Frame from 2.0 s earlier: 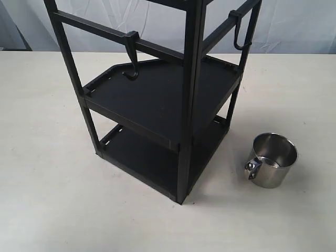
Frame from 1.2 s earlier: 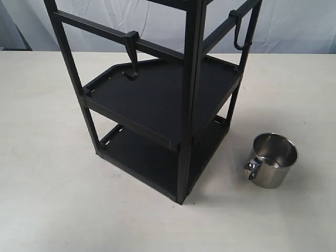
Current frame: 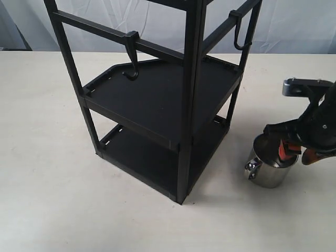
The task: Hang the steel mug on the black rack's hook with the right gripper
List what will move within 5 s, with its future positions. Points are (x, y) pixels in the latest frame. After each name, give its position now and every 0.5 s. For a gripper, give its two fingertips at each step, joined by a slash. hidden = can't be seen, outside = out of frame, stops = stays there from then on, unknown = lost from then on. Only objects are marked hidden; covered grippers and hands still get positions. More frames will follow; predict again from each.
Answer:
steel mug: (271, 160) (279, 143) (264, 87) (264, 50) (256, 49) (250, 53) (247, 54) (246, 53) (248, 57) (250, 62) (253, 67)
robot's right gripper: (281, 156)/(307, 157) (298, 145)/(300, 145) (282, 93)/(284, 93) (275, 69)/(277, 70) (266, 70)/(267, 72) (258, 72)/(259, 74) (256, 77)/(257, 78) (251, 67)/(252, 69) (256, 79)/(257, 80) (251, 71)/(263, 88) (252, 71)/(259, 81)

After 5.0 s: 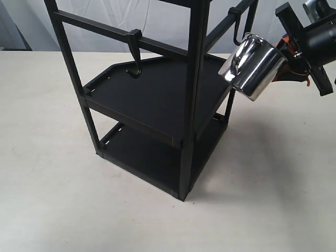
steel mug: (253, 67) (252, 73) (249, 74) (240, 73) stops
robot's right gripper: (252, 71)/(259, 81) (247, 61)/(265, 86) (255, 64)/(275, 89) (287, 50)/(303, 74) outside outside outside outside outside outside outside

